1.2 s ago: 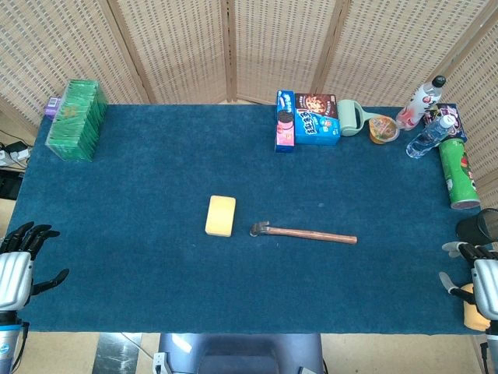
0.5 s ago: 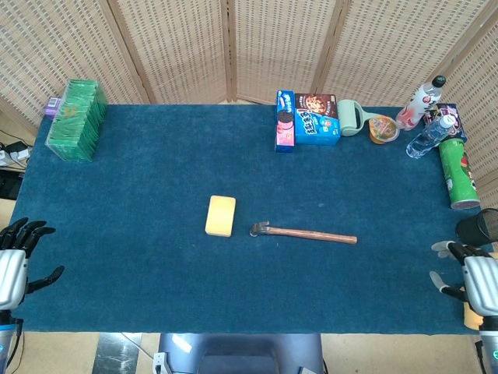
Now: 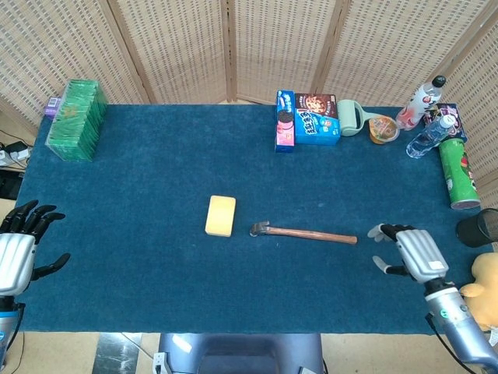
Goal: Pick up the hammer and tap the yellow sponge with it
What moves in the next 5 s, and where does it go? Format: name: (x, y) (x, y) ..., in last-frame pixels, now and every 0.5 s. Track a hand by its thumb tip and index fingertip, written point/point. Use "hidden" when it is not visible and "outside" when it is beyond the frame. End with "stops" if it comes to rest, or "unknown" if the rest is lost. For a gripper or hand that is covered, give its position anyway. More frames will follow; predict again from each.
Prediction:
wooden-handled claw hammer: (301, 233) (301, 233) (301, 233) (301, 233) (303, 236) (298, 235) (283, 230) (268, 231) (265, 229) (266, 224) (279, 225)
left robot hand: (69, 255)/(65, 216) (69, 252)/(66, 213) (58, 251)/(53, 212) (47, 250)/(40, 211) (31, 253)/(21, 214) (22, 256)/(10, 217) (22, 258)/(10, 220) (18, 259)/(5, 221) (18, 260)/(6, 222) (21, 260)/(9, 222) (23, 261)/(11, 223)
right robot hand: (373, 258)/(368, 235) (334, 245)/(328, 227) (318, 241)/(312, 222) (304, 242)/(299, 224) (296, 241)/(295, 228) (285, 238)/(289, 228) (267, 235)/(274, 223) (254, 236)/(261, 225) (252, 235)/(258, 223) (252, 230)/(260, 218) (264, 231)/(270, 219)

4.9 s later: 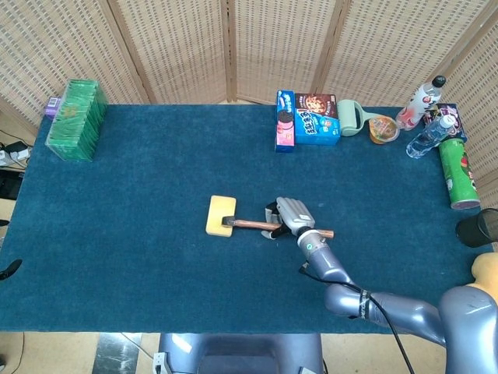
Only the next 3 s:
wooden-handled claw hammer: (276, 228) (289, 217) (315, 223) (323, 225) (323, 223) stops
left robot hand: (21, 261)/(9, 223) (29, 260)/(18, 222) (31, 262)/(20, 224) (31, 263)/(21, 224) (32, 263)/(22, 225) (33, 264)/(23, 231) (36, 264)/(26, 239)
right robot hand: (262, 233)/(268, 221) (272, 221)/(281, 210) (298, 227)/(306, 217) (309, 231)/(311, 212) (317, 228)/(317, 204) (348, 227)/(350, 214) (380, 232)/(384, 231)

